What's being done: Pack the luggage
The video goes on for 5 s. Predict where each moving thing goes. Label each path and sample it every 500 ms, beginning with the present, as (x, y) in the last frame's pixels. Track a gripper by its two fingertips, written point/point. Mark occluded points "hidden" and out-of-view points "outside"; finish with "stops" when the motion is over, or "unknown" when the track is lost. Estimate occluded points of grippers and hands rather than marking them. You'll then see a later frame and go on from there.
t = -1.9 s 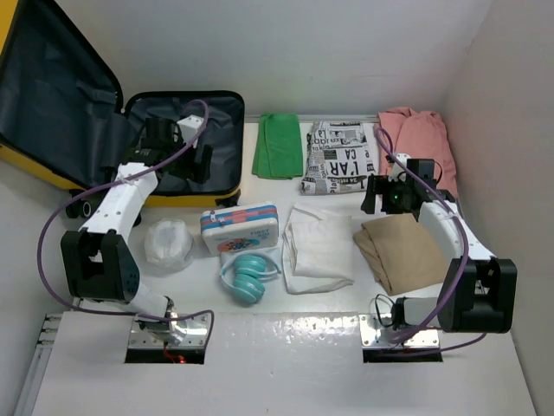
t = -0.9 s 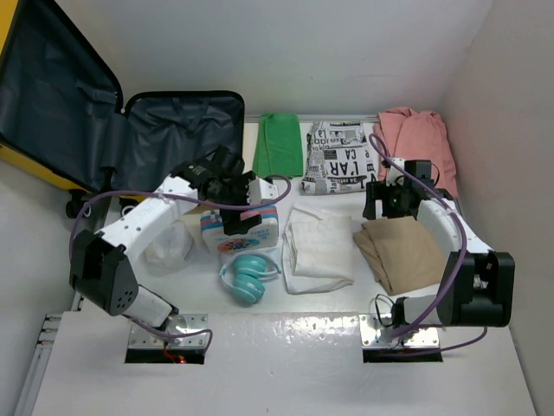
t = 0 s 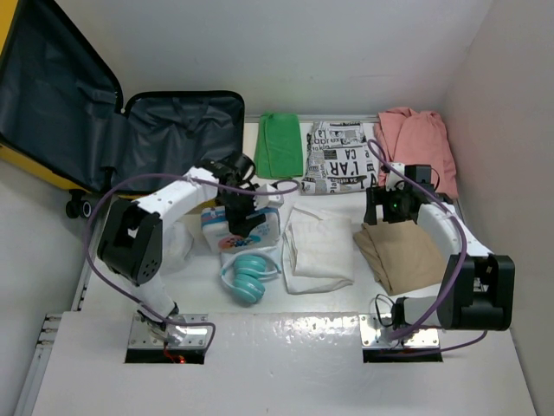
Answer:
first aid tin box: (241, 227) (215, 97) (207, 123) (208, 124) (217, 130) (215, 134) stops
white drawstring pouch: (169, 244) (169, 244) (169, 244) (169, 244) (169, 244) (169, 244) (169, 244) (169, 244) (166, 239) (162, 204) (164, 151)
robot's left gripper: (244, 214)/(247, 233) (205, 91)/(220, 98) (195, 135)/(201, 123) (202, 130)/(208, 120) (211, 133)/(219, 120) (174, 116)/(197, 112) (149, 140)/(172, 146) (154, 212)/(167, 231) (162, 225)/(167, 232) (160, 190)/(160, 191) (147, 101)/(148, 101)
robot's right gripper: (366, 219)/(390, 216) (365, 215)/(389, 212) (362, 203)/(386, 201) (357, 202)/(381, 198) (356, 202)/(380, 197) (353, 203)/(377, 197) (352, 205)/(375, 198) (353, 214)/(376, 208) (352, 214)/(374, 207) (352, 214)/(374, 207) (349, 206)/(370, 200)

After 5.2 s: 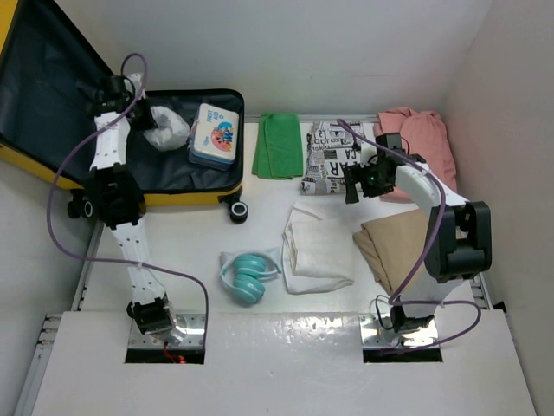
white drawstring pouch: (165, 128) (161, 122) (157, 126) stops
teal headphones: (249, 276) (249, 276) (249, 276) (249, 276) (249, 276) (249, 276) (249, 265) (247, 246) (250, 187) (281, 202) (294, 214)
robot's left gripper: (155, 125)/(156, 125) (148, 120)/(150, 120) (135, 128)/(159, 119) (162, 98)/(185, 117) (230, 224)/(226, 248) (230, 236)/(226, 260) (235, 248)/(234, 271) (234, 251)/(234, 264) (199, 138)/(199, 138) (152, 151)/(168, 163) (169, 141)/(187, 156)
robot's right gripper: (347, 201)/(369, 194) (348, 201)/(370, 195) (347, 201)/(369, 195) (352, 208)/(373, 203) (355, 220)/(376, 215) (359, 231)/(380, 225) (363, 234)/(384, 229) (364, 234)/(385, 229) (361, 227)/(381, 223) (357, 212)/(376, 208) (323, 210)/(336, 193)

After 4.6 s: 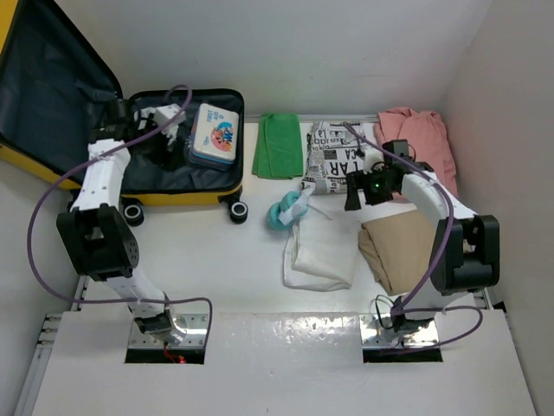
teal headphones: (289, 210) (296, 215) (297, 216) (297, 216) (293, 206) (253, 167) (199, 159) (197, 158) (195, 159) (173, 157) (167, 161)
robot's left gripper: (167, 147)/(184, 162) (170, 140)/(188, 155) (187, 150)/(205, 168) (185, 158)/(203, 176) (178, 159)/(199, 174) (113, 132)/(141, 129) (101, 136)/(130, 127) (167, 146)/(184, 145) (187, 134)/(198, 135) (180, 138)/(184, 137) (157, 138)/(162, 137)
robot's right gripper: (345, 207)/(365, 202) (325, 212)/(337, 196) (323, 201)/(334, 200) (313, 212)/(323, 209) (315, 214)/(315, 214) (268, 136)/(269, 136) (217, 156)/(217, 156) (217, 148)/(217, 148) (207, 153)/(207, 153) (208, 156)/(218, 150) (240, 145)/(256, 139)

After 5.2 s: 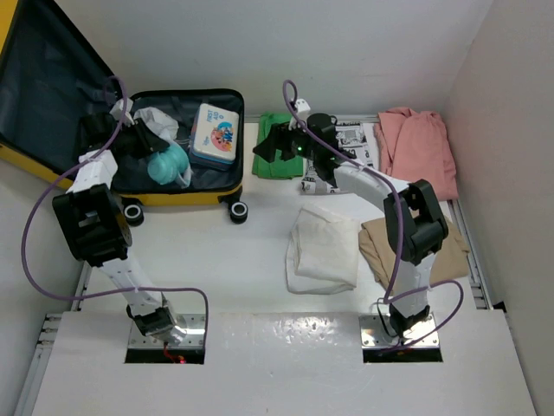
teal headphones: (170, 164) (164, 168) (149, 167) (149, 167) (149, 167) (149, 167) (149, 167) hidden hidden hidden (149, 167)
folded white cloth: (322, 250) (322, 250) (322, 250) (322, 250) (322, 250) (322, 250) (322, 250) (303, 227) (276, 180) (249, 142) (217, 153)
robot's left gripper: (162, 145)/(167, 143) (146, 142)/(164, 137) (162, 91)/(192, 109) (314, 208)/(314, 236) (324, 224)/(329, 250) (278, 218)/(295, 229) (283, 233)/(300, 234) (307, 237)/(320, 235) (298, 228)/(298, 229) (239, 130)/(240, 130) (203, 151)/(203, 152)
robot's right gripper: (255, 149)/(270, 144) (272, 152)/(287, 147) (308, 156)/(324, 153) (370, 191)/(388, 196) (381, 205)/(396, 211) (354, 237)/(363, 237) (347, 253)/(347, 253) (336, 252)/(336, 252) (336, 232)/(340, 232) (342, 206)/(349, 205) (341, 197)/(348, 197)

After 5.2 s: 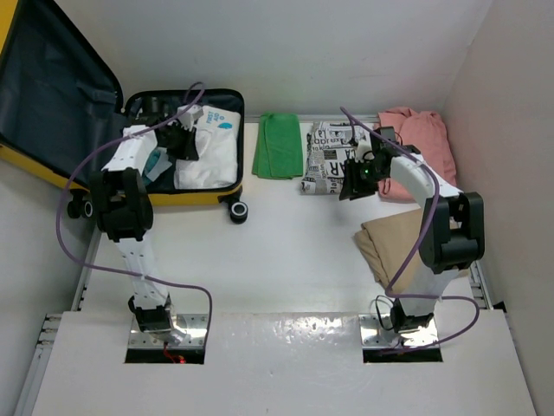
folded white cloth: (206, 158) (194, 159) stops
newspaper-print cloth: (340, 158) (340, 158) (340, 158) (340, 158) (340, 157) (334, 169) (306, 210) (297, 218) (300, 230) (306, 242) (321, 248)
robot's left gripper: (195, 157)/(196, 157) (165, 155)/(185, 167) (172, 64)/(201, 80) (303, 147)/(312, 171) (335, 168)/(341, 193) (326, 188)/(326, 189) (262, 231)/(262, 231) (258, 185)/(253, 215) (237, 196)/(253, 220) (234, 229)/(251, 235) (262, 245)/(275, 244)
robot's right gripper: (341, 198)/(348, 198) (340, 199)/(347, 199) (347, 196)/(357, 196) (383, 206)/(399, 210) (398, 211)/(415, 216) (390, 205)/(406, 209) (373, 191)/(388, 193) (330, 193)/(346, 195) (318, 189)/(326, 189) (349, 228)/(349, 228) (355, 234)/(355, 234)

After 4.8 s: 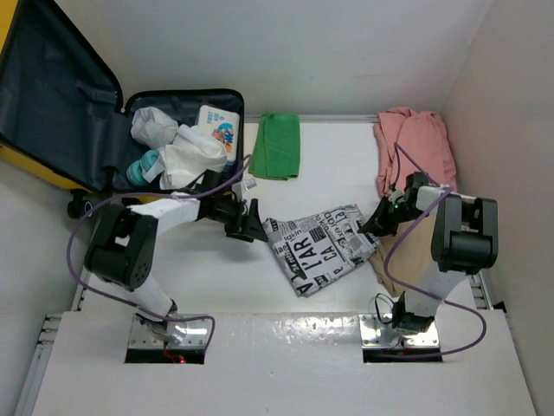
newspaper-print cloth: (320, 248) (323, 248) (326, 245) (322, 234) (272, 156) (190, 144) (166, 149) (162, 148) stops
folded green towel: (276, 146) (276, 146) (276, 146) (276, 146) (276, 146) (276, 146) (276, 146) (276, 146) (275, 147) (272, 147) (317, 176)
robot's left gripper: (255, 239)/(267, 239) (271, 257)/(286, 257) (277, 245)/(293, 242) (303, 224)/(304, 224) (267, 138)/(269, 139) (142, 132)/(144, 133) (144, 153)/(147, 153) (109, 126)/(140, 126) (177, 105)/(206, 115) (180, 109)/(209, 121) (244, 122)/(262, 139)
robot's right gripper: (359, 233)/(359, 234) (356, 235)/(356, 235) (361, 237)/(361, 237) (357, 239)/(358, 239) (324, 180)/(325, 181) (326, 184)/(330, 187) (327, 183)/(331, 186) (332, 183)/(339, 186) (317, 148)/(326, 155) (284, 162)/(286, 163) (338, 196)/(338, 196)

